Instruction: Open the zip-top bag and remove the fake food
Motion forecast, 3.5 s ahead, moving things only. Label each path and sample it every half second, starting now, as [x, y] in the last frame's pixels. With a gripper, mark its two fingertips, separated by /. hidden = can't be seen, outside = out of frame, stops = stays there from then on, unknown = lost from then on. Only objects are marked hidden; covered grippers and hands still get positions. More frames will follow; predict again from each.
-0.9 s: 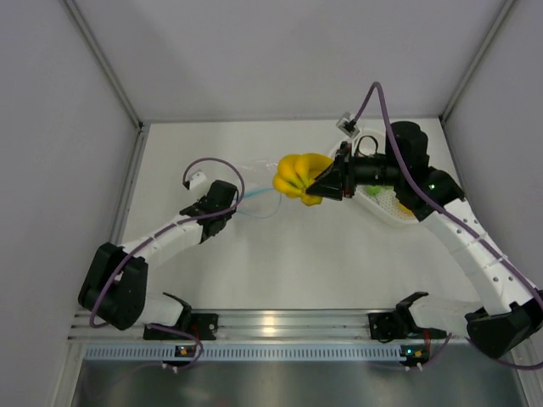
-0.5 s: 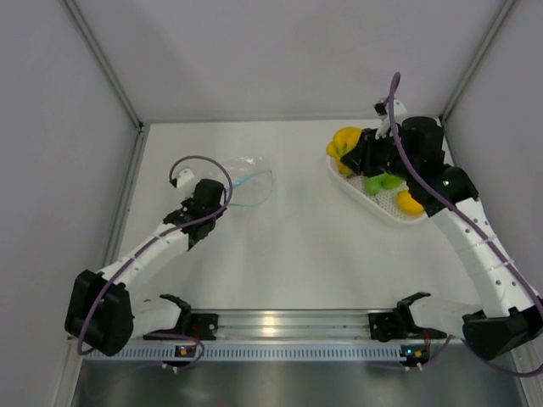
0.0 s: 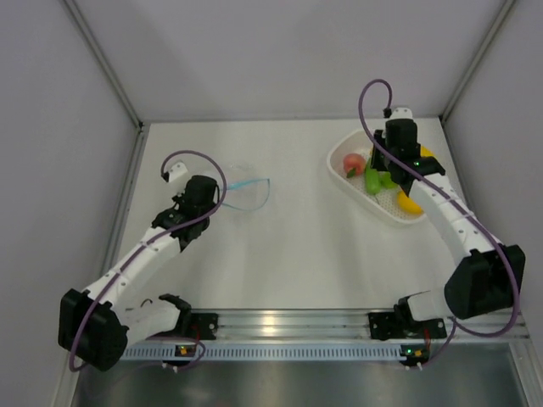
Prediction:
yellow banana bunch: [406, 161] [396, 168] [395, 169] stops
clear zip-top bag with blue seal: [238, 187] [232, 172] [235, 173] [237, 175] stops
ridged green fruit: [390, 179] hidden hidden hidden hidden hidden hidden [421, 197]
robot's left gripper: [204, 201]/[204, 201] [201, 191]/[201, 191] [214, 198]/[215, 197] [207, 204]/[231, 190] [189, 196]/[219, 188] [162, 207]/[195, 204] [149, 219]/[184, 217] unknown
robot's right gripper: [375, 158]/[383, 158] [368, 166]/[380, 167] [367, 158]/[399, 163] [383, 178]/[418, 182] [389, 199]/[425, 201] [402, 216]/[440, 216] [405, 218]/[444, 217] unknown

